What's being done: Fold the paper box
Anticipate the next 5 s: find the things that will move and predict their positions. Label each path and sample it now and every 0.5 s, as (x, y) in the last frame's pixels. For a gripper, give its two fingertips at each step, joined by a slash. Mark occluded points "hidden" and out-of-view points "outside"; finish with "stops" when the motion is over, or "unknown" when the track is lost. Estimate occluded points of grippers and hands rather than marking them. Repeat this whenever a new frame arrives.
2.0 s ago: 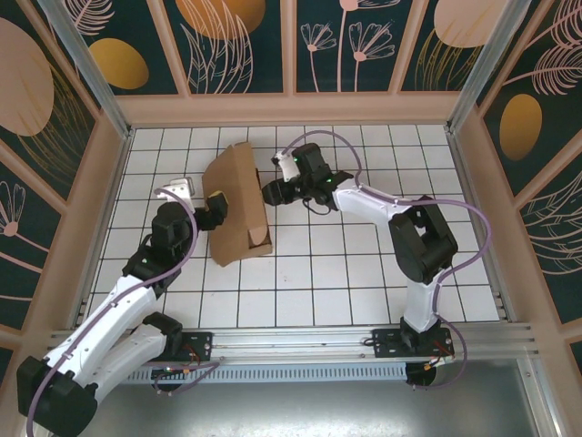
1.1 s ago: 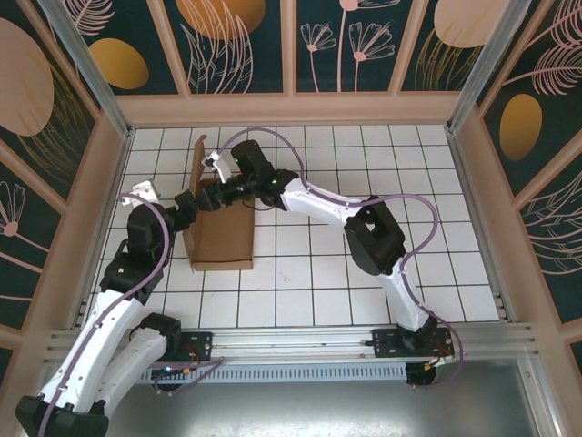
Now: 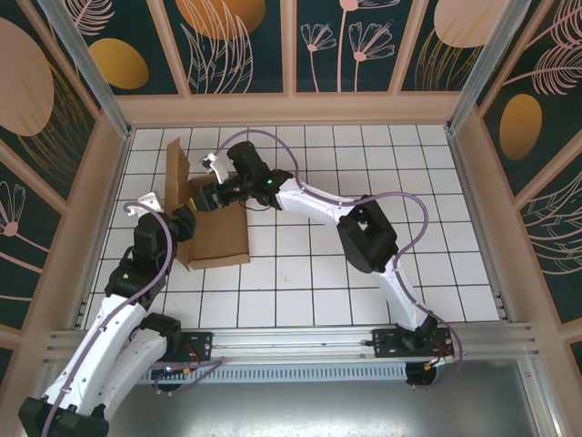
brown cardboard box: (207, 211) (206, 210) (207, 208) (227, 201) (250, 195) (261, 192) (270, 193) (282, 200) (291, 206) stops
robot's left gripper: (162, 215)/(182, 207) (161, 216)/(179, 208) (161, 216)/(180, 208) (172, 213)/(194, 205) (196, 193)/(217, 189) (206, 184)/(227, 183) (212, 176)/(233, 177) (230, 167)/(247, 172) (236, 172)/(252, 179) (236, 172)/(252, 178) (223, 169)/(240, 179)
robot's right gripper: (192, 204)/(200, 199) (232, 177)/(246, 172) (234, 190)/(254, 181) (274, 197)/(292, 193) (279, 229)/(300, 223) (291, 175)/(309, 167) (300, 185)/(305, 182) (323, 209)/(333, 206) (340, 172)/(356, 158) (343, 174)/(352, 162) (344, 165)/(344, 164)

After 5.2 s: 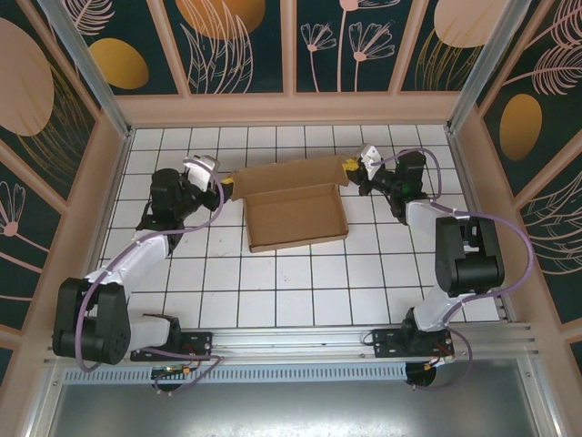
brown cardboard box: (294, 202) (290, 202) (287, 204) (285, 207) (283, 210) (285, 216) (286, 223) (284, 228) (282, 229) (283, 225) (286, 222)
robot's left gripper: (216, 169)/(232, 179) (229, 179)/(232, 182) (224, 178)/(225, 178) (227, 178)/(227, 179) (233, 187)/(233, 187) (234, 197)/(234, 197) (235, 207)/(235, 206) (232, 213)/(232, 213) (230, 217)/(231, 217) (232, 217)/(232, 217) (235, 231)/(243, 231)
robot's right gripper: (344, 165)/(344, 165) (340, 166)/(341, 166) (329, 164)/(329, 164) (326, 167)/(326, 167) (332, 178)/(332, 178) (335, 190)/(335, 190) (336, 197)/(336, 198) (334, 213)/(336, 213) (338, 225)/(345, 225) (369, 205)/(375, 206) (324, 204)/(330, 203)

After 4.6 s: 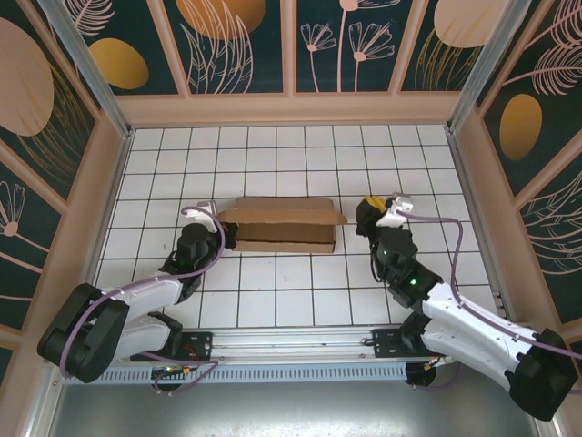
brown cardboard box: (284, 224) (286, 222) (292, 217) (294, 217) (293, 217) (290, 216) (285, 210) (286, 213) (286, 211) (282, 217) (279, 223)
robot's left gripper: (233, 217)/(233, 217) (231, 235)/(242, 235) (212, 234)/(222, 232) (221, 178)/(239, 175) (230, 203)/(246, 201) (228, 208)/(242, 204) (229, 200)/(242, 198) (232, 207)/(246, 205) (240, 205)/(248, 203) (229, 211)/(245, 207) (238, 201)/(251, 199)
robot's right gripper: (367, 197)/(374, 198) (320, 213)/(326, 212) (324, 215)/(335, 212) (328, 184)/(342, 184) (338, 208)/(356, 212) (337, 213)/(353, 218) (331, 212)/(348, 216) (329, 211)/(346, 214) (321, 214)/(332, 215) (312, 236)/(332, 236) (281, 242)/(293, 220)

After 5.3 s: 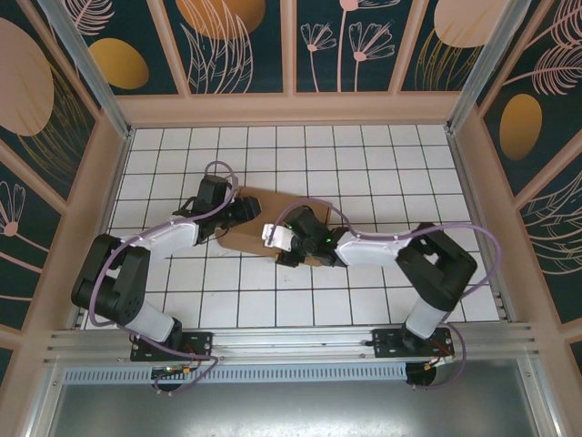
brown cardboard box: (276, 227) (275, 218) (276, 220) (276, 220) (280, 234) (289, 244) (294, 239) (296, 235) (297, 234) (305, 233) (309, 232)
robot's left gripper: (247, 211)/(258, 207) (243, 212)/(254, 208) (220, 211)/(241, 198) (237, 248)/(257, 233) (241, 252)/(263, 236) (244, 240)/(266, 225) (250, 234)/(270, 220) (259, 232)/(275, 217) (263, 230)/(276, 215) (273, 230)/(282, 221) (273, 214)/(280, 205)
robot's right gripper: (278, 254)/(283, 231) (277, 241)/(280, 227) (290, 171)/(305, 161) (290, 182)/(308, 177) (303, 202)/(322, 199) (307, 218)/(326, 216) (313, 217)/(321, 218) (314, 215)/(318, 217) (318, 213)/(321, 215) (321, 212)/(338, 217) (352, 211)/(372, 223)

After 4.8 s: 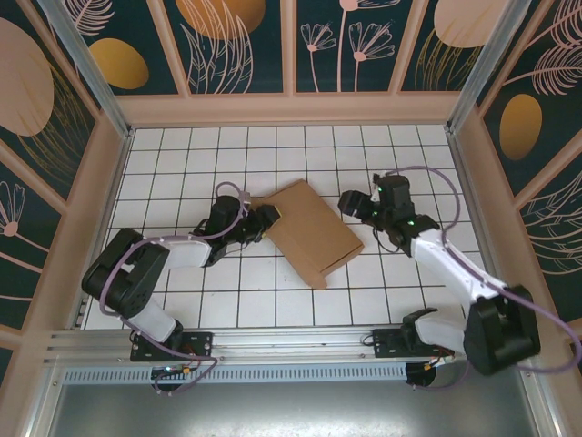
brown cardboard box: (310, 232) (307, 231) (305, 231) (305, 225) (307, 218) (305, 216) (297, 220) (294, 223) (291, 224) (288, 217) (283, 208)
robot's left gripper: (273, 224)/(281, 215) (271, 221)/(278, 211) (271, 221)/(276, 211) (271, 218)/(275, 208) (259, 225)/(269, 210) (245, 188)/(265, 194) (261, 212)/(276, 234) (271, 215)/(279, 241) (277, 220)/(279, 247) (275, 220)/(277, 247) (274, 209)/(275, 223)
robot's right gripper: (343, 201)/(363, 209) (348, 244)/(360, 262) (338, 247)/(344, 267) (333, 244)/(335, 262) (341, 237)/(341, 249) (338, 229)/(341, 241) (333, 230)/(337, 240) (333, 232)/(336, 242) (333, 232)/(336, 242) (331, 226)/(334, 236) (331, 219)/(332, 231)

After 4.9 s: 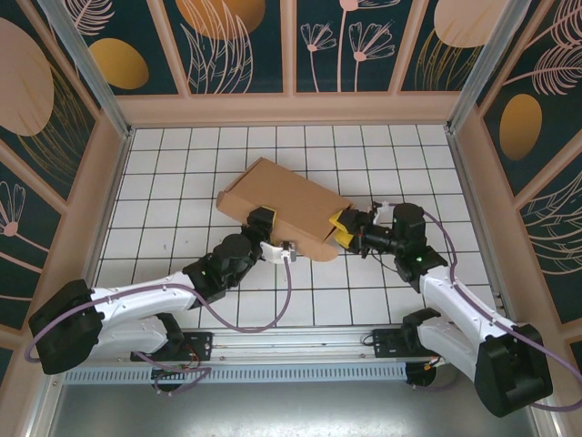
brown cardboard box: (285, 208) (276, 208) (275, 221) (280, 225) (285, 228) stops
robot's left gripper: (274, 210)/(275, 225) (268, 212)/(268, 223) (269, 218)/(268, 236) (281, 231)/(279, 251) (281, 221)/(285, 241) (282, 213)/(289, 238) (284, 211)/(290, 236) (284, 210)/(290, 236) (278, 210)/(288, 240) (264, 202)/(284, 227) (251, 209)/(253, 209)
robot's right gripper: (331, 220)/(332, 231) (330, 218)/(334, 237) (352, 190)/(364, 197) (291, 215)/(297, 215) (287, 221)/(295, 222) (292, 211)/(305, 213) (329, 168)/(335, 169) (318, 211)/(319, 212) (319, 207)/(319, 207) (321, 209)/(321, 209) (321, 212)/(321, 212)

